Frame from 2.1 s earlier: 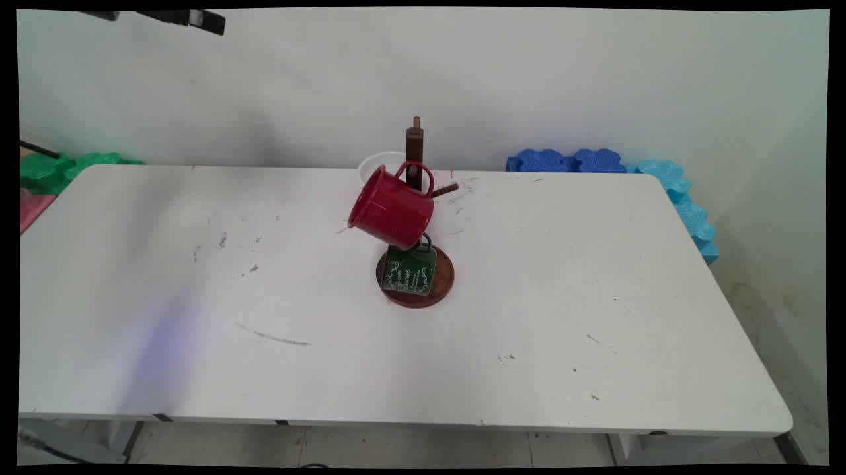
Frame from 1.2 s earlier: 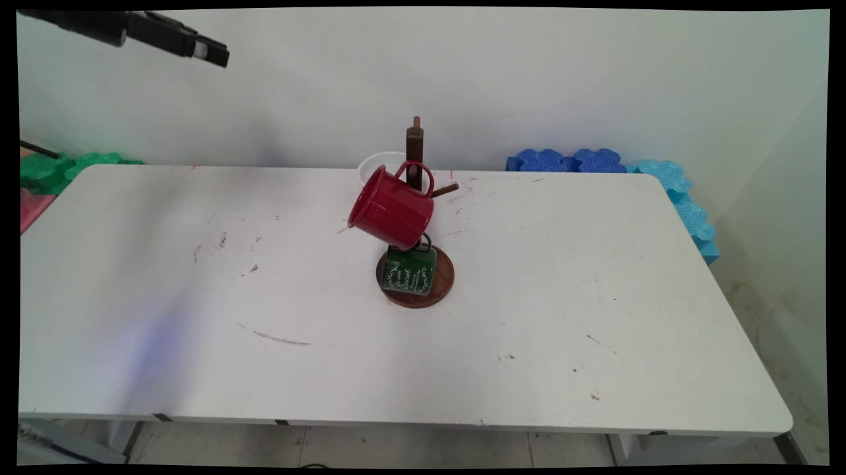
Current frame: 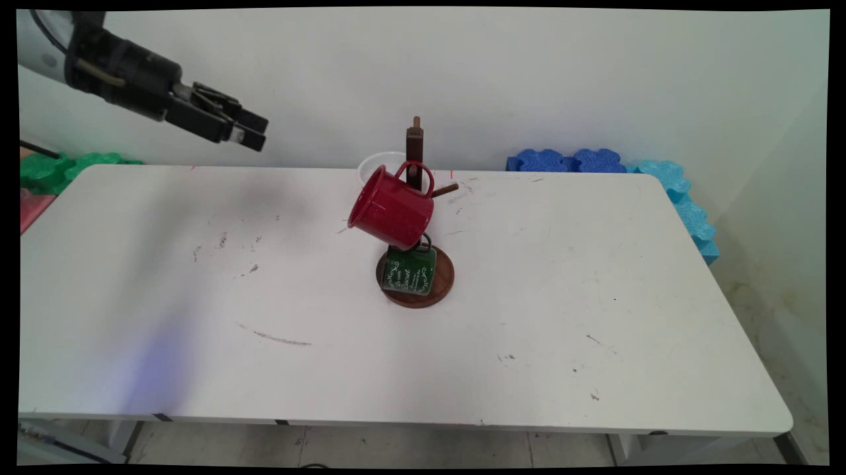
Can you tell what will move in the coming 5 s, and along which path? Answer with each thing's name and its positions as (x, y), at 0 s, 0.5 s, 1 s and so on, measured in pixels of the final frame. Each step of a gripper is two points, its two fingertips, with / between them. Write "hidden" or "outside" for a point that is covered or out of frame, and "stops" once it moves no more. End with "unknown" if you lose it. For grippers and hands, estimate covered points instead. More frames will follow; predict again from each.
black robot gripper: (262, 144)/(266, 127) (288, 168)/(291, 147) (314, 191)/(316, 167) (336, 207)/(338, 179) (356, 221)/(357, 191) (368, 227)/(371, 197) (380, 220)/(381, 201) (392, 213)/(391, 206) stops

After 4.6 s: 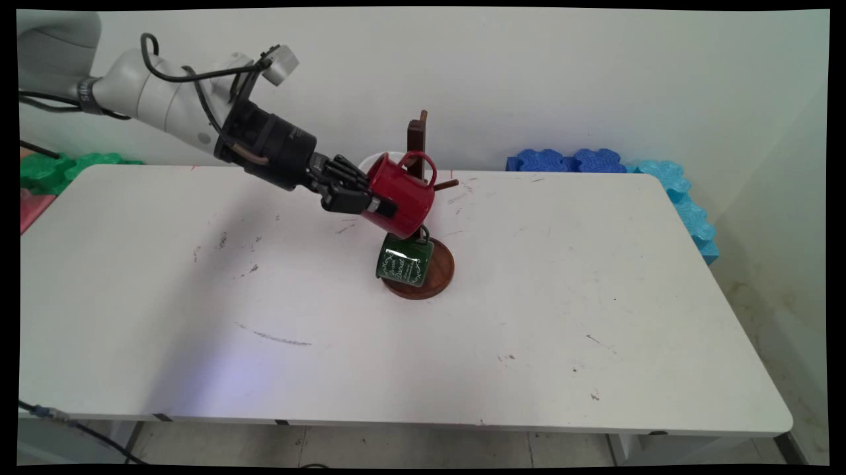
red mug: (398, 195) (398, 194) (395, 196) (390, 198) (376, 204) (354, 214) (328, 226) (301, 233) (278, 228) (266, 220) (276, 211)
black robot gripper: (395, 211)/(394, 203) (395, 210)/(394, 202) (390, 212)/(389, 205) (384, 215)/(384, 207) (368, 222)/(369, 214) (343, 235)/(344, 227) (316, 247)/(316, 239) (290, 254)/(290, 246) (267, 249)/(268, 241) (258, 241)/(260, 233) (269, 233)/(270, 226)

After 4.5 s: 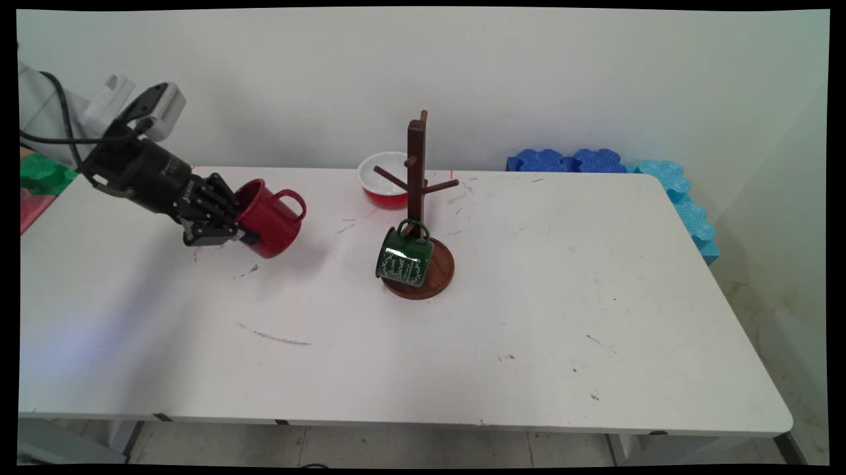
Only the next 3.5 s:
red mug: (266, 219) (277, 211) (288, 203) (300, 195) (314, 199) (320, 205) (322, 211) (320, 217)
black robot gripper: (258, 240)/(259, 232) (269, 232)/(271, 225) (281, 225)/(283, 218) (293, 218)/(295, 211) (308, 221)/(309, 214) (314, 226)/(316, 219) (313, 234)/(318, 220) (304, 246)/(320, 213)

